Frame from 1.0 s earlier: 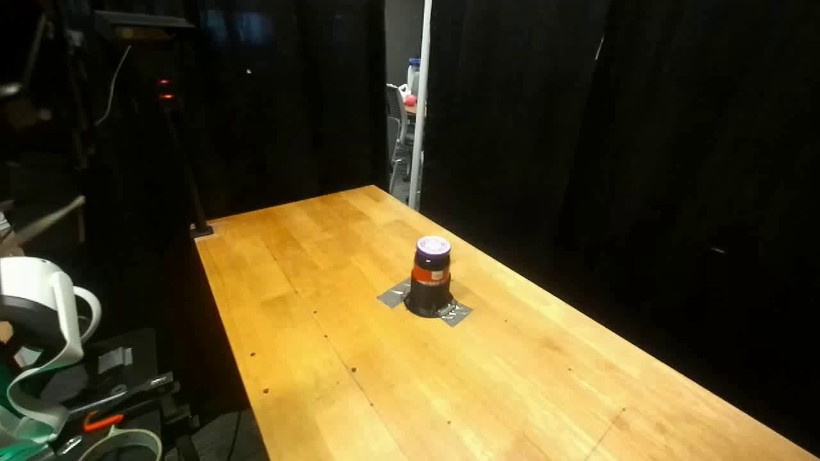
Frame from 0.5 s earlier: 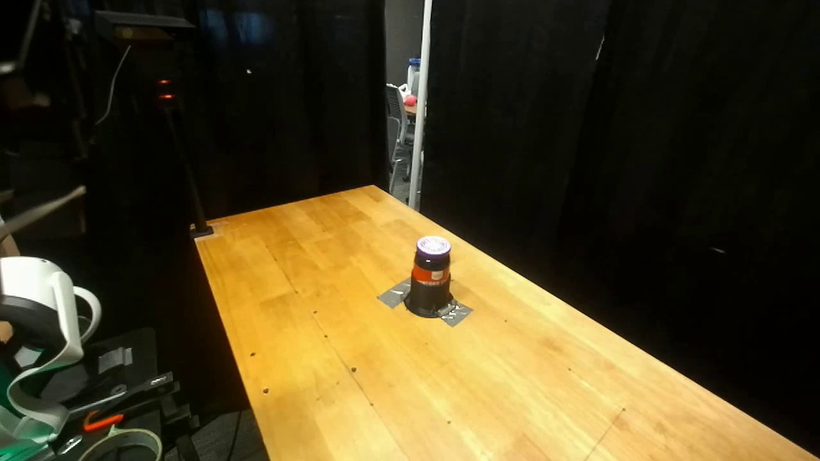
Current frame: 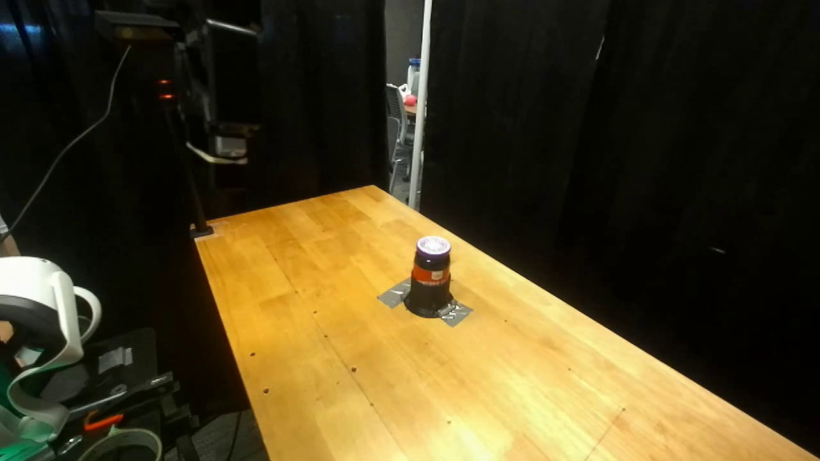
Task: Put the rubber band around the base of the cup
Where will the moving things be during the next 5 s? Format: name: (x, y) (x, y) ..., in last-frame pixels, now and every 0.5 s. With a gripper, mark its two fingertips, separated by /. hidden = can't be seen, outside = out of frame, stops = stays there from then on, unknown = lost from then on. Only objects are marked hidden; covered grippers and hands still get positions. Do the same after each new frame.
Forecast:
tan rubber band: (215, 155) (319, 175) (390, 198) (427, 217) (444, 233) (448, 248) (435, 254) (423, 259) (415, 276) (421, 268) (407, 255)
gripper: (229, 191)/(206, 171) (343, 194)/(318, 179) (409, 215)/(382, 200) (448, 236)/(419, 220) (460, 248)/(432, 232) (462, 265)/(435, 248) (450, 273)/(424, 251) (435, 281)/(412, 255) (423, 300)/(404, 274) (415, 293)/(408, 284) (403, 259)/(400, 257)

